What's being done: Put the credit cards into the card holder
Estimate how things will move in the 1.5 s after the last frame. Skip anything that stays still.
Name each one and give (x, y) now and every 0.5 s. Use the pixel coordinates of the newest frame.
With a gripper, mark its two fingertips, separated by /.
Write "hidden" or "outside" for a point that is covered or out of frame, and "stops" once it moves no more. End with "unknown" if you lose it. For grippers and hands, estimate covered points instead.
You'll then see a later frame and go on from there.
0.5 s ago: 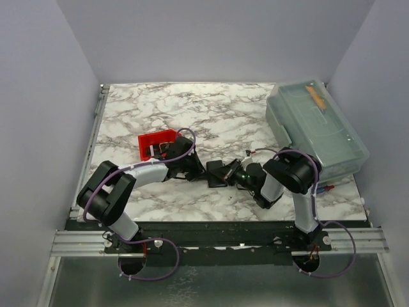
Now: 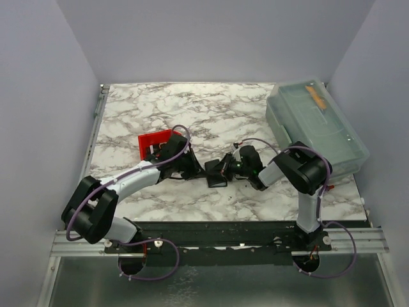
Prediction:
black card holder: (215, 173) (230, 173) stops
robot's left gripper: (207, 175)/(207, 175) (201, 166)/(204, 164) (188, 129)/(202, 125) (145, 82)/(169, 82)
robot's right gripper: (208, 176)/(208, 176) (214, 167)/(222, 169) (225, 132)/(244, 129) (278, 100)/(305, 93)

